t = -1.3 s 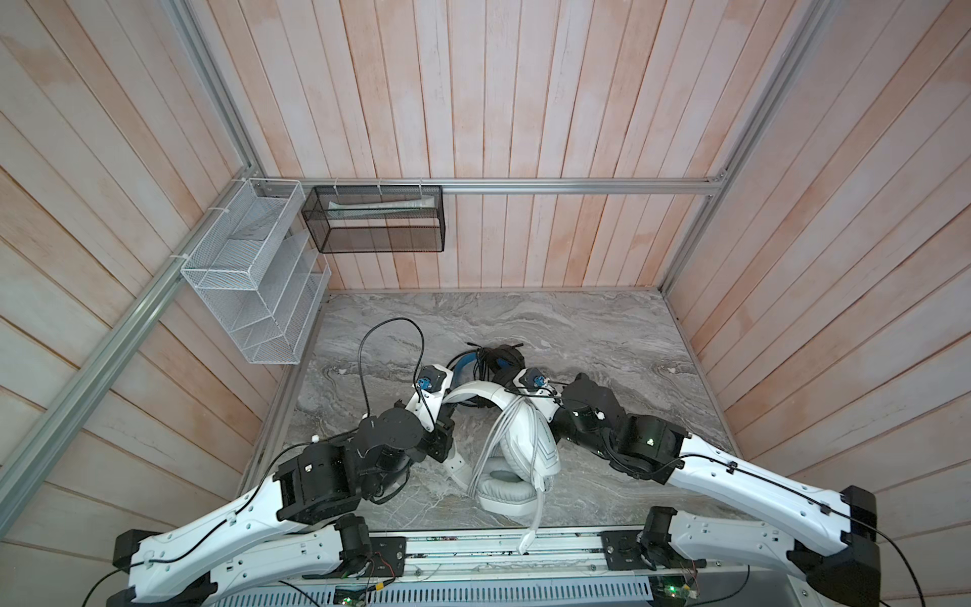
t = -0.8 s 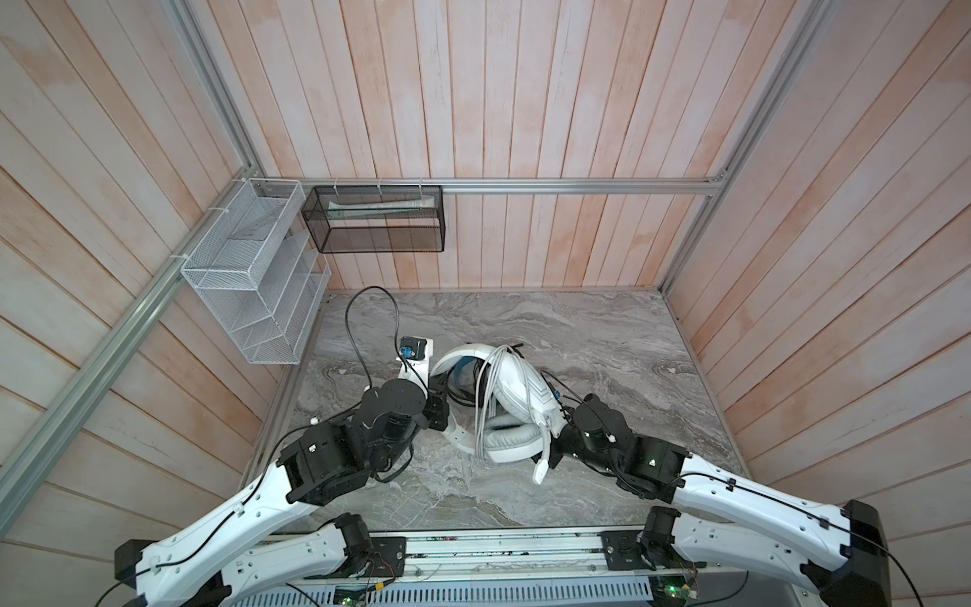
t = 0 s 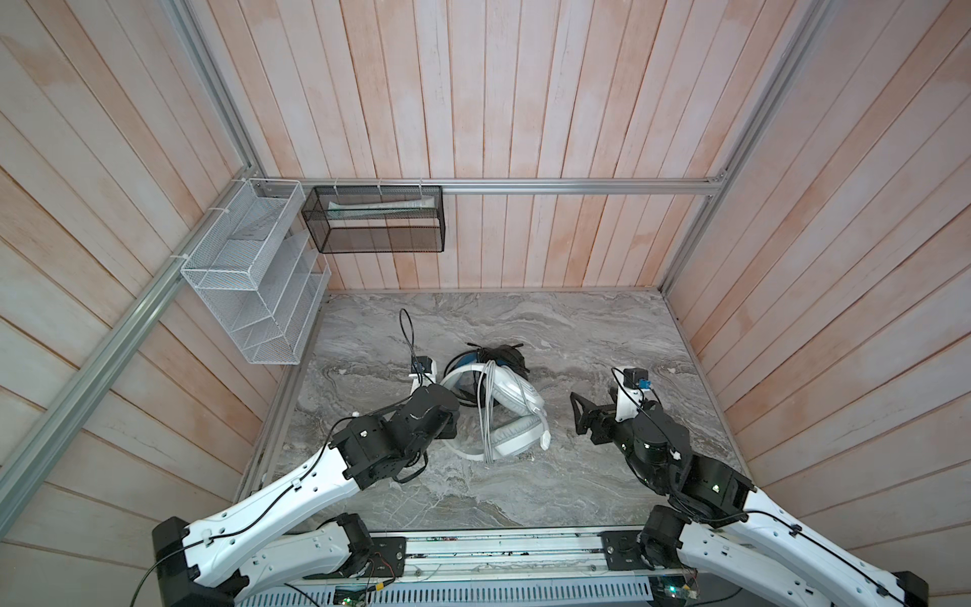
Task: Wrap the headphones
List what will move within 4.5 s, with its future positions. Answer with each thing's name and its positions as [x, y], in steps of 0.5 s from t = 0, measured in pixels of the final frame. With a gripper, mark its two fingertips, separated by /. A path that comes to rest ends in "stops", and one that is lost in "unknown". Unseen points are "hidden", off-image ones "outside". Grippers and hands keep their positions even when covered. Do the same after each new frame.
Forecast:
white headphones with cable: [495, 411] [489, 439] [483, 457] stops
left gripper: [446, 393]/[458, 402] [456, 415]/[469, 430] [457, 429]/[475, 450] [452, 420]/[476, 447] [426, 405]/[459, 425] [366, 394]/[412, 386] [325, 392]/[378, 368] [322, 392]/[372, 370] [329, 375]/[378, 359] [331, 369]/[381, 355]
right gripper: [572, 393]/[614, 387] [574, 392]/[616, 386] [574, 392]/[617, 385] [576, 388]/[622, 383] [589, 379]/[638, 380] [616, 367]/[668, 378] [634, 360]/[686, 376] [638, 358]/[688, 376] [630, 358]/[678, 371] [620, 363]/[667, 372]

